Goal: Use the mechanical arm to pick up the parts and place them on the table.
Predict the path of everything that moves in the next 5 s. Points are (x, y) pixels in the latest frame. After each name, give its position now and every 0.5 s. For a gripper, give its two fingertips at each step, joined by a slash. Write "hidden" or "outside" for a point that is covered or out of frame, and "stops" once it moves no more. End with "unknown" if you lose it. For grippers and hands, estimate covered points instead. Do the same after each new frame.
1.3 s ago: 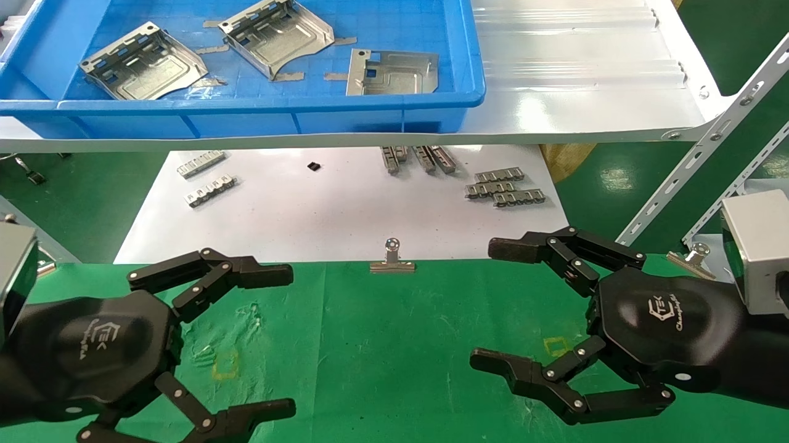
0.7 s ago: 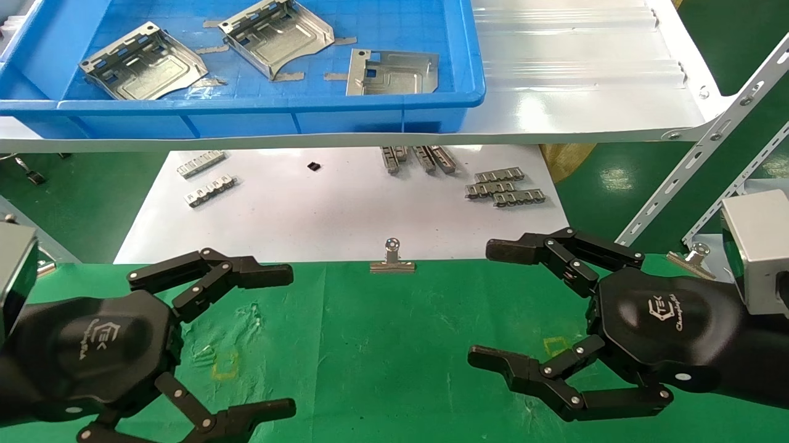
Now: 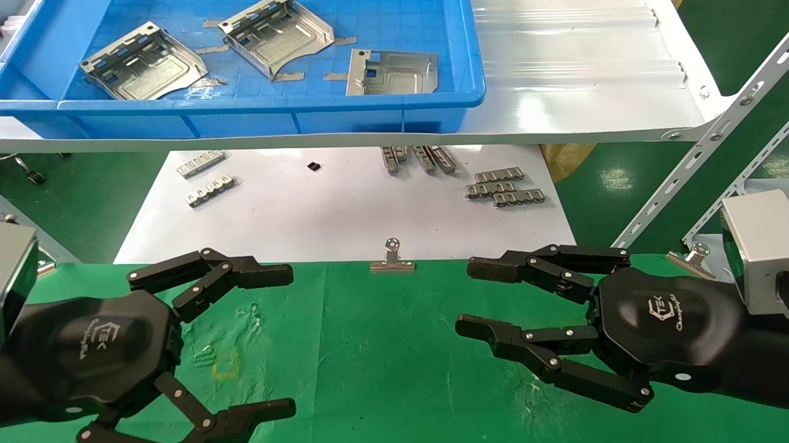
stamped metal bracket: (279, 36) (279, 36) (279, 36) (279, 36) (279, 36) (283, 36) (286, 37) (288, 22) hidden hidden (323, 174)
robot's left gripper: (291, 391)/(289, 281) (291, 391)/(289, 281) (292, 387)/(289, 277) (327, 159)/(303, 75) outside (298, 9)/outside (284, 33)/(257, 13) (261, 6)/outside outside outside (298, 36)/(296, 24)
robot's right gripper: (464, 324)/(471, 263) (461, 301)/(463, 282) (461, 294)/(462, 288) (461, 294)/(462, 288) (461, 302)/(463, 280) (465, 327)/(472, 261) (476, 348)/(484, 248) (480, 355)/(489, 244) stops

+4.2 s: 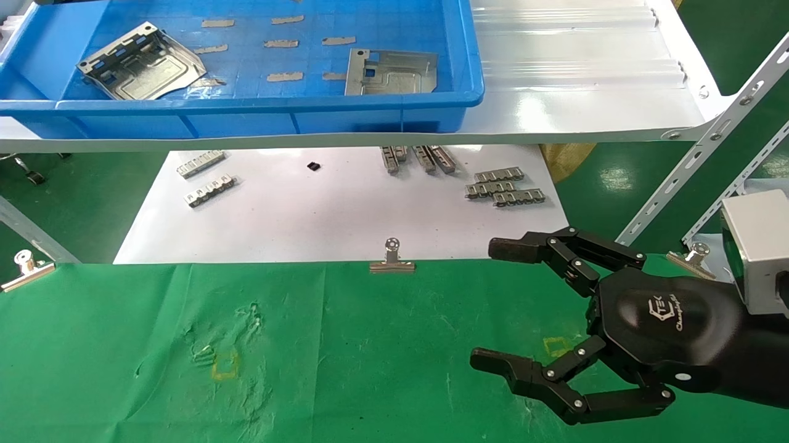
stamped metal bracket: hidden hidden (323, 174) (244, 379) (222, 372) (215, 367) stops
robot's left gripper: outside outside (294, 160)/(293, 147) (238, 317)/(241, 307) (215, 332)/(217, 324) (216, 336)/(218, 324) (242, 346)/(244, 312) (251, 355)/(252, 294) (272, 361)/(271, 286) (287, 366)/(285, 281) (293, 377)/(290, 280)

